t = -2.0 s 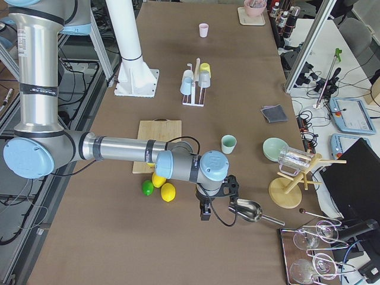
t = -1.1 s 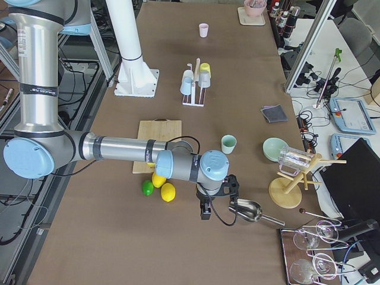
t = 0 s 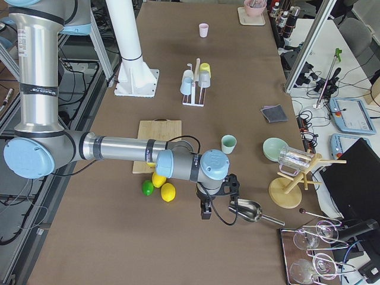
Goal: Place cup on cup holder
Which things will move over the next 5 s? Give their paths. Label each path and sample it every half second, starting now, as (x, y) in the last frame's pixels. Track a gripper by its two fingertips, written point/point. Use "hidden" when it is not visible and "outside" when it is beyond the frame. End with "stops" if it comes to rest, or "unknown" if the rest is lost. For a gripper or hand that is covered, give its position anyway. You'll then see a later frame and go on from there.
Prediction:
robot's left gripper: outside outside outside outside outside/(219, 6) (225, 8)/(217, 15) (222, 14)/(212, 20) (218, 21)/(207, 24) (215, 27)/(204, 27) (213, 30)/(202, 30) (211, 30)/(201, 30)
robot's right gripper: (202, 192)/(204, 214) (202, 192)/(204, 214) (203, 191)/(204, 213) (204, 191)/(206, 212) (206, 189)/(208, 210) (208, 186)/(211, 208) (210, 182)/(214, 203) (220, 167)/(227, 186) (230, 147)/(239, 163) (234, 128)/(244, 142) (231, 118)/(241, 130)

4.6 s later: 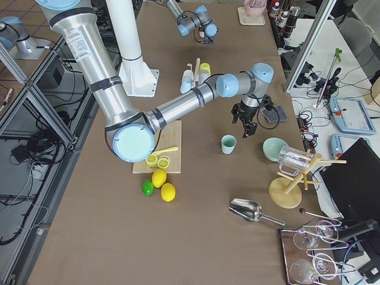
pink cup: (204, 30) (204, 30) (204, 30) (204, 30) (204, 30) hidden hidden hidden hidden hidden (222, 15)
robot's left gripper: (212, 30)/(202, 30) (211, 30)/(201, 30) (211, 31)/(200, 32) (210, 31)/(200, 32) (209, 30)/(199, 31) (208, 29)/(198, 30) (208, 27)/(198, 28) (209, 22)/(202, 23) (213, 18)/(205, 20) (221, 16)/(214, 18) (225, 14)/(217, 17)
robot's right gripper: (234, 125)/(244, 138) (231, 117)/(242, 129) (235, 119)/(246, 131) (236, 120)/(247, 131) (230, 122)/(242, 132) (225, 125)/(238, 133) (223, 129)/(237, 136) (222, 131)/(237, 138) (220, 133)/(235, 139) (219, 137)/(234, 143) (219, 139)/(234, 145)

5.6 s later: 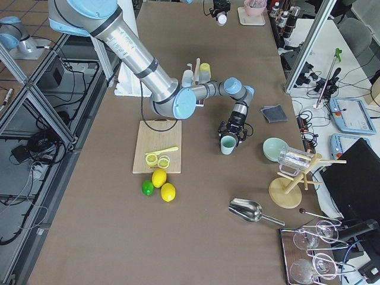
mint green cup: (228, 145) (228, 145) (228, 145) (229, 139) (230, 131) (231, 120) (231, 102) (230, 85) hidden hidden hidden
pink cup: (221, 19) (221, 24) (220, 29) (209, 34) (196, 39) (188, 44) (188, 50) (189, 56) (190, 61) (191, 66) (190, 68)
robot's left gripper: (225, 18)/(217, 21) (226, 24)/(218, 28) (225, 28)/(216, 31) (216, 33)/(207, 34) (201, 39)/(192, 39) (191, 46)/(181, 45) (195, 53)/(185, 53) (194, 56)/(184, 57) (195, 58)/(185, 59) (198, 60)/(185, 60) (200, 56)/(186, 57)
robot's right gripper: (220, 142)/(235, 147) (219, 143)/(235, 149) (220, 144)/(234, 149) (222, 145)/(233, 149) (223, 138)/(235, 142) (225, 121)/(237, 125) (229, 101)/(241, 105) (226, 83)/(237, 87) (223, 79)/(234, 83) (218, 69)/(229, 73) (213, 70)/(224, 74)

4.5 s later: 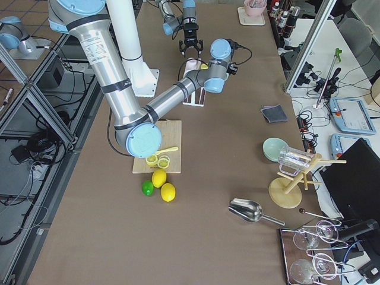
robot's left gripper: (197, 60)/(186, 61) (200, 56)/(186, 57) (209, 44)/(195, 47) (218, 38)/(206, 42) (223, 32)/(213, 38) (226, 28)/(217, 36) (227, 26)/(219, 34) (226, 20)/(220, 28) (227, 12)/(223, 20) (226, 0)/(225, 8) outside/(221, 1)
robot's right gripper: (218, 69)/(229, 73) (213, 70)/(224, 74) (208, 69)/(218, 72) (205, 71)/(215, 74) (203, 71)/(213, 75) (201, 73)/(211, 77) (200, 74)/(210, 78) (197, 75)/(211, 80) (196, 77)/(210, 82) (200, 87)/(214, 93) (210, 107)/(223, 117)

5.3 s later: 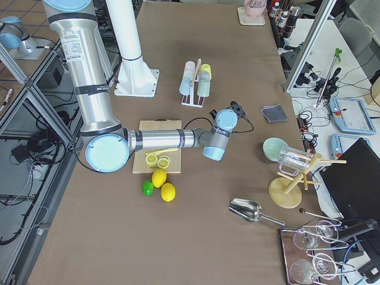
robot's right gripper: (215, 118)/(226, 131) (226, 140)/(232, 156) (222, 170)/(224, 189) (212, 189)/(210, 209) (209, 179)/(206, 199) (206, 185)/(203, 206) (196, 195)/(193, 218) (196, 196)/(192, 219) (196, 195)/(193, 218) (197, 197)/(195, 220) (198, 200)/(196, 223)

